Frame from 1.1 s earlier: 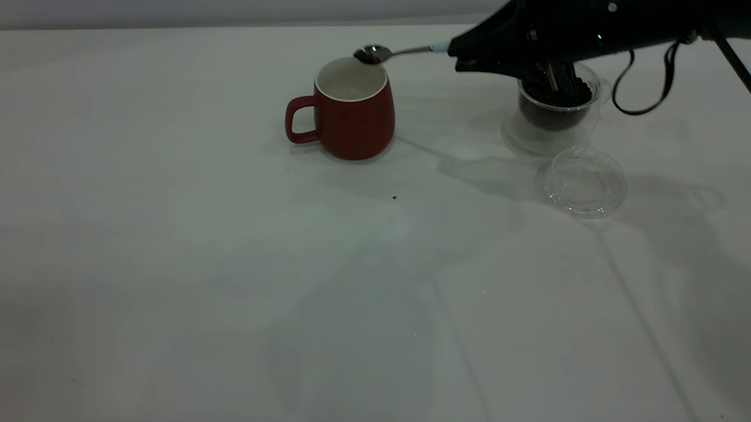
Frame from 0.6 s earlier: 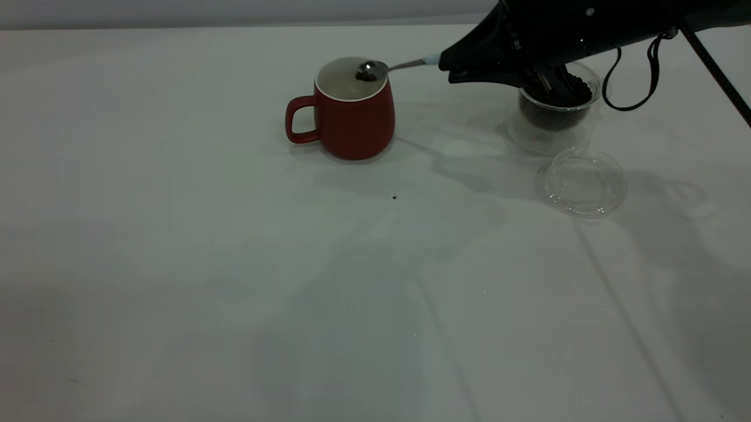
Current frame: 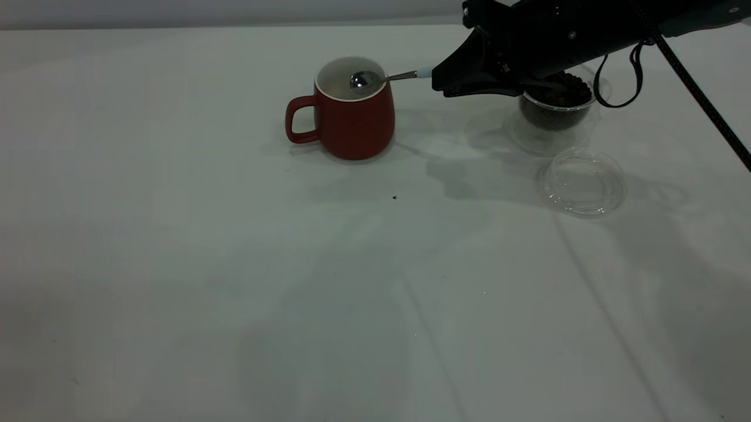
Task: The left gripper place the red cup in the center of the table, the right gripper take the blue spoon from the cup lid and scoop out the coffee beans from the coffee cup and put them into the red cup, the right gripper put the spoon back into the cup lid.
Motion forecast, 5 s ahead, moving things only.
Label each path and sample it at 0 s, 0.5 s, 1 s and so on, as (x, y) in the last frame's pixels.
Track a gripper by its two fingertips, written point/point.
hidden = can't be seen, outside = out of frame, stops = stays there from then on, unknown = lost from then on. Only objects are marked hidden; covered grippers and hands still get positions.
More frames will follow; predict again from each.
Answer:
metal spoon with light blue handle: (412, 75) (500, 78) (588, 81) (676, 84) (657, 127) (636, 167) (623, 180) (615, 177) (611, 179) (610, 184) (609, 189)
robot's right gripper: (439, 79)/(445, 84) (447, 28)/(454, 31) (534, 9)/(541, 14) (718, 83)/(725, 91) (709, 130)/(714, 139) (667, 171)/(671, 180) (654, 189)/(657, 198) (643, 184)/(646, 193) (638, 192)/(641, 200) (636, 195)/(643, 217) (634, 197)/(643, 222)

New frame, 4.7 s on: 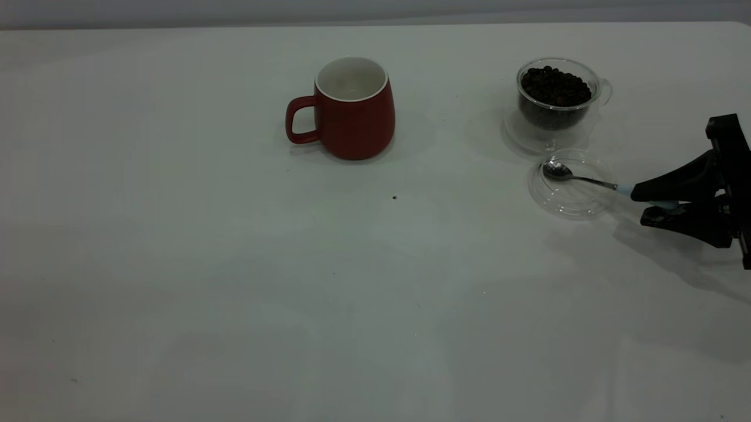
robot's right gripper: (636, 195)/(643, 218) (633, 197)/(644, 228) (632, 208)/(648, 244) (633, 227)/(652, 262) (698, 141)/(724, 176) outside outside outside outside outside outside

